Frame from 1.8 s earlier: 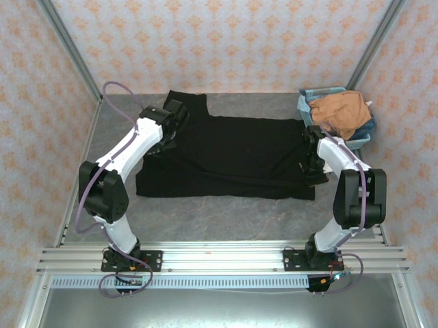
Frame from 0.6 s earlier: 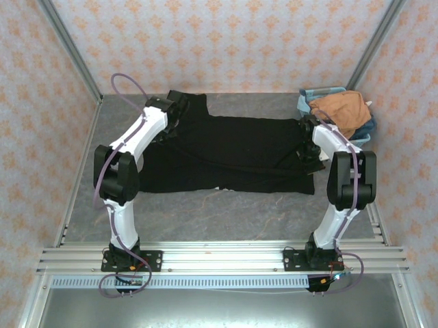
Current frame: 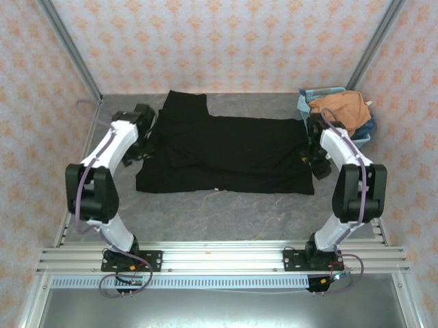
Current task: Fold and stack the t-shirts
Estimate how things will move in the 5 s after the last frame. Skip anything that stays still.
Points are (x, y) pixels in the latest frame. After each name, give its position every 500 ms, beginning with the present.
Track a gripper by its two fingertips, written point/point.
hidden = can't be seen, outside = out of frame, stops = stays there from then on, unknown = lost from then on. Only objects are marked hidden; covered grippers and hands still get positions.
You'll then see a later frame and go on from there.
black t-shirt: (222, 151) (222, 151) (214, 153) (200, 155) (195, 158) stops
robot's left gripper: (130, 163)/(145, 157) (137, 189)/(146, 183) (136, 182)/(136, 182) (112, 199)/(112, 199) (111, 196)/(118, 190) (137, 181)/(145, 172) (145, 182)/(149, 178) (149, 167)/(149, 167) (162, 150)/(162, 150) (174, 148)/(174, 148) (167, 147)/(179, 145)
robot's right gripper: (308, 163)/(318, 175) (302, 188)/(312, 200) (306, 190)/(309, 193) (283, 183)/(285, 185) (288, 192)/(295, 198) (264, 161)/(277, 171) (255, 154)/(267, 165) (255, 155)/(267, 165) (256, 155)/(267, 165) (256, 157)/(267, 167) (265, 164)/(277, 176)

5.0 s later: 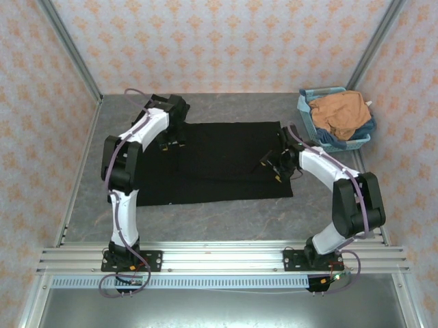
black t-shirt: (196, 159) (196, 159) (196, 159) (196, 159) (196, 159) (196, 159) (196, 159) (197, 158) (197, 159) (195, 166) (191, 171)
robot's left gripper: (167, 148)/(179, 145) (175, 170)/(186, 164) (200, 178)/(206, 175) (206, 177)/(210, 175) (207, 175)/(211, 173) (208, 175)/(212, 173) (211, 174)/(214, 173) (179, 162)/(182, 160) (144, 172)/(147, 170) (132, 186)/(134, 184) (121, 167)/(125, 163)
robot's right gripper: (265, 164)/(276, 176) (270, 165)/(279, 180) (275, 159)/(280, 171) (273, 161)/(280, 177) (270, 162)/(276, 178) (275, 153)/(278, 166) (280, 147)/(284, 159) (272, 162)/(274, 165) (276, 170)/(278, 173) (272, 176)/(277, 183) (270, 168)/(279, 178)

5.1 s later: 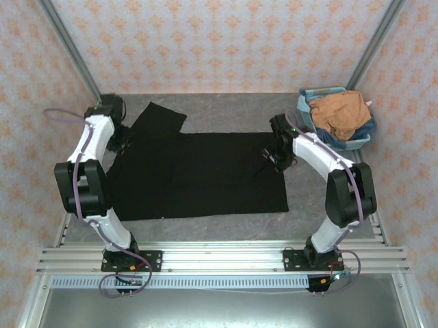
robot's left gripper: (121, 151)/(126, 147) (137, 129)/(141, 126) (134, 157)/(138, 153) (125, 163)/(128, 159) (127, 123)/(132, 118) (133, 111)/(140, 104) (138, 113)/(145, 104) (145, 121)/(153, 115) (147, 121)/(147, 121) (145, 110)/(145, 110) (146, 112)/(146, 112)
robot's right gripper: (268, 157)/(277, 167) (259, 133)/(268, 141) (254, 151)/(264, 158) (246, 159)/(255, 166) (250, 135)/(260, 143) (250, 134)/(261, 142) (250, 136)/(261, 144) (249, 131)/(260, 139) (256, 124)/(265, 132) (266, 133)/(273, 137) (269, 134)/(270, 134)

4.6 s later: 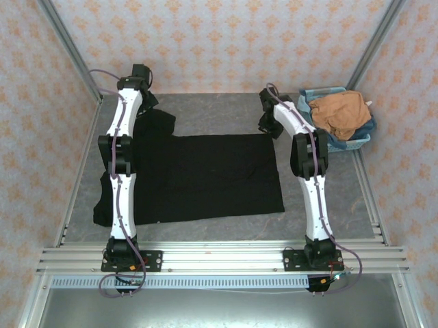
black t-shirt: (185, 174) (187, 175) (188, 177) (190, 178) (190, 183) (191, 189) (191, 191) stops
robot's left gripper: (145, 111)/(145, 111) (146, 112)/(146, 112) (136, 110)/(136, 110) (126, 135)/(126, 135) (111, 171)/(111, 171) (108, 185)/(108, 185) (109, 202)/(109, 202) (110, 208)/(110, 208) (111, 210)/(111, 210) (112, 212)/(112, 212) (124, 206)/(124, 206)
robot's right gripper: (266, 132)/(272, 136) (269, 134)/(269, 134) (269, 127)/(269, 127) (272, 136)/(272, 136) (277, 156)/(277, 156) (280, 163)/(280, 163) (280, 171)/(280, 171) (281, 171)/(281, 171) (280, 175)/(283, 176) (276, 168)/(281, 171) (267, 167)/(272, 170)

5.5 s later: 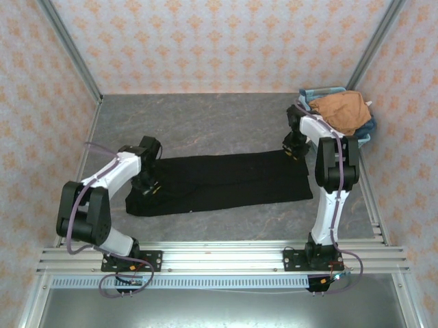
black t-shirt: (220, 182) (220, 182) (220, 182) (220, 182) (220, 182) (220, 182) (219, 181) (217, 176) (227, 164) (236, 156) (236, 157)
robot's left gripper: (154, 190)/(154, 190) (152, 193)/(152, 193) (166, 182)/(166, 182) (167, 187)/(167, 187) (148, 193)/(148, 193) (134, 199)/(148, 189) (157, 195)/(162, 190) (151, 195)/(154, 192) (169, 137)/(173, 133) (176, 126)/(182, 118) (193, 136)/(196, 132)
robot's right gripper: (291, 155)/(295, 157) (289, 146)/(293, 149) (287, 145)/(292, 148) (288, 146)/(293, 149) (282, 151)/(287, 153) (281, 155)/(286, 158) (278, 157)/(283, 159) (290, 166)/(295, 167) (290, 185)/(294, 187) (279, 172)/(284, 176) (269, 163)/(274, 165)

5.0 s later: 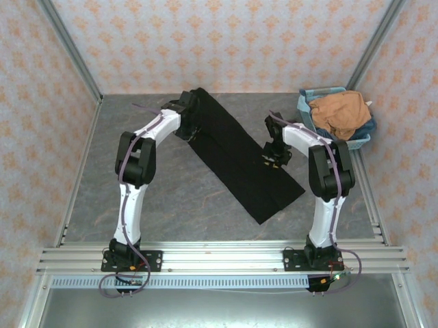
black t-shirt: (236, 156) (242, 163) (234, 159) (227, 160) (226, 161) (226, 161) (226, 161) (226, 161) (225, 164) (225, 155) (224, 146)
robot's left gripper: (193, 136)/(196, 131) (198, 135)/(200, 131) (215, 122)/(218, 118) (193, 121)/(202, 112) (190, 187)/(200, 182) (195, 224)/(206, 221) (199, 225)/(202, 225) (203, 225)/(203, 225) (201, 231)/(201, 231) (203, 221)/(203, 221) (202, 179)/(202, 179)
robot's right gripper: (269, 163)/(274, 165) (269, 178)/(274, 180) (254, 188)/(258, 190) (246, 188)/(253, 192) (254, 185)/(263, 190) (257, 216)/(267, 221) (252, 222)/(263, 226) (249, 226)/(258, 230) (253, 231)/(253, 231) (253, 214)/(253, 214) (249, 179)/(249, 179)

